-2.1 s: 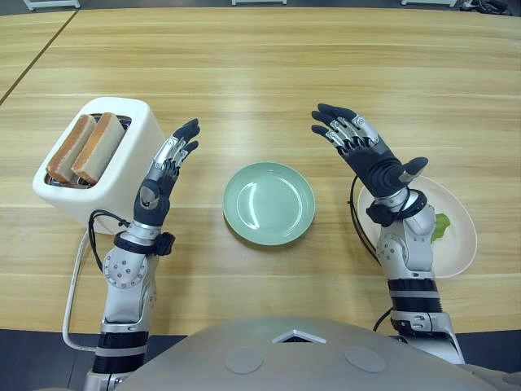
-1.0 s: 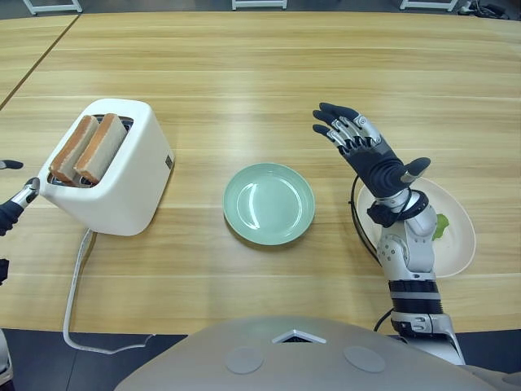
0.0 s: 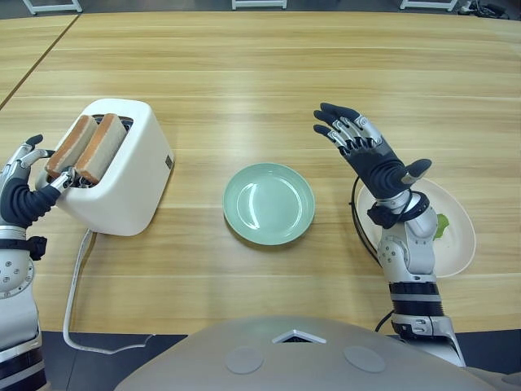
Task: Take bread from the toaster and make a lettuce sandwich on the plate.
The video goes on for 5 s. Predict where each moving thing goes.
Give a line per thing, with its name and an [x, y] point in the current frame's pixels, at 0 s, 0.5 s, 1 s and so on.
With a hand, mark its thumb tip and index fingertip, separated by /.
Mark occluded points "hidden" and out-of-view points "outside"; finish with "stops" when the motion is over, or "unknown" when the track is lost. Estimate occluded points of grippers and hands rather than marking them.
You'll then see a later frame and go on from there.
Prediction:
slice of bread: [75, 149] [52, 123] [106, 121] [218, 146] [269, 175] [273, 190] [272, 195] [271, 200] stops
green lettuce leaf: [412, 223] [412, 223] [413, 223] [414, 223] [414, 222] [414, 223] [412, 223] [411, 223] [409, 222] [382, 207] [349, 188]
left robot hand: [72, 171]/[54, 153] [30, 149]/[21, 128] [78, 142]/[75, 119] [200, 152]/[201, 134] [269, 178]/[265, 161] [279, 202]/[273, 174] [272, 218]/[268, 172] [265, 235]/[264, 169] [261, 233]/[259, 169] [257, 230]/[254, 167] [253, 226]/[249, 164]
right robot hand: [429, 162]/[322, 105] [426, 163]/[319, 106] [417, 158]/[314, 105] [403, 151]/[307, 101] [400, 148]/[304, 98] [406, 165]/[327, 115] [413, 193]/[365, 144] [420, 222]/[403, 173] [418, 241]/[405, 198] [393, 218]/[380, 186] [362, 184]/[349, 164]

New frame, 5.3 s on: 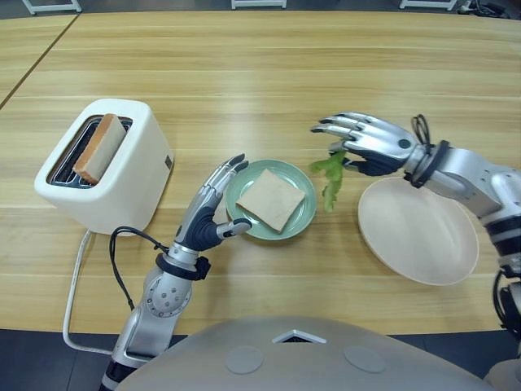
slice of bread: [102, 150] [101, 150] [101, 150] [101, 150] [101, 150] [101, 150] [101, 150] [100, 150] [99, 149] [108, 141] [135, 122]
green lettuce leaf: [330, 177] [274, 192] [268, 195] [268, 187] [270, 186] [274, 190] [277, 194] stops
left robot hand: [250, 224]/[247, 163] [251, 219]/[248, 158] [252, 220]/[250, 160] [251, 220]/[249, 160] [252, 222]/[251, 161] [250, 219]/[243, 146] [248, 216]/[235, 130] [195, 200]/[181, 134] [129, 180]/[115, 142] [98, 158]/[85, 136] [119, 133]/[109, 111]
right robot hand: [344, 164]/[331, 152] [285, 179]/[275, 171] [280, 211]/[253, 170] [282, 187]/[266, 168] [285, 209]/[256, 164] [292, 194]/[269, 144] [300, 179]/[282, 125] [303, 178]/[288, 124] [305, 181]/[292, 128] [306, 181]/[294, 129] [303, 178]/[291, 127]

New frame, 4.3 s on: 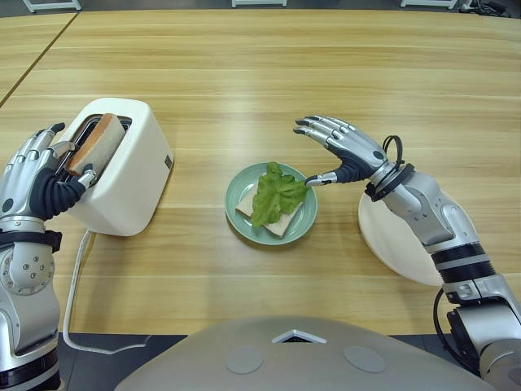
slice of bread: [98, 149] [124, 130] [151, 110] [220, 133] [270, 166] [274, 178] [271, 183] [271, 186] [272, 188] [274, 192] [274, 194]
left robot hand: [90, 168]/[75, 147] [111, 143]/[99, 121] [132, 118]/[123, 95] [205, 137]/[204, 117] [265, 174]/[269, 154] [274, 187]/[275, 168] [283, 204]/[274, 172] [291, 228]/[279, 173] [286, 233]/[278, 181] [296, 251]/[292, 201] [295, 262]/[295, 209]
right robot hand: [307, 182]/[295, 130] [304, 179]/[292, 128] [301, 176]/[290, 125] [300, 167]/[291, 116] [305, 155]/[300, 105] [306, 152]/[303, 101] [305, 153]/[301, 102] [302, 157]/[296, 106] [299, 162]/[291, 112] [298, 165]/[289, 116] [297, 165]/[287, 116]

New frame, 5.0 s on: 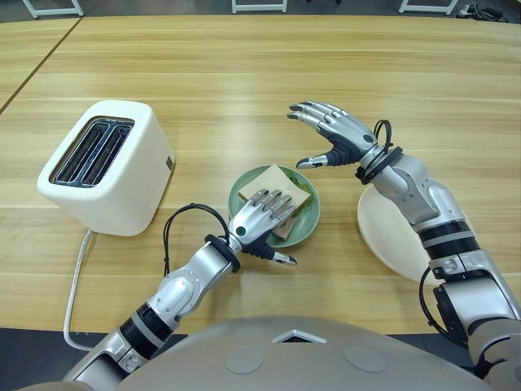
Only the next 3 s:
slice of bread: [273, 207] [265, 207] [260, 207] [258, 201] [251, 170] [253, 153] [253, 153]
slice of bread: [274, 194] [265, 192] [258, 191] [256, 185] [247, 158] [250, 139] [251, 139]
green lettuce leaf: [281, 196] [275, 195] [269, 195] [268, 189] [260, 162] [262, 144] [262, 144]
green plate: [274, 206] [268, 205] [263, 204] [261, 199] [253, 169] [255, 151] [256, 150]
left robot hand: [295, 262]/[295, 209] [245, 264]/[248, 231] [210, 266]/[216, 250] [232, 264]/[238, 250] [238, 222]/[242, 210] [245, 216]/[246, 184] [179, 212]/[210, 146]
right robot hand: [297, 165]/[287, 116] [324, 196]/[311, 168] [340, 231]/[326, 220] [315, 261]/[302, 249] [291, 215]/[283, 204] [280, 199]/[269, 168] [352, 175]/[293, 121]

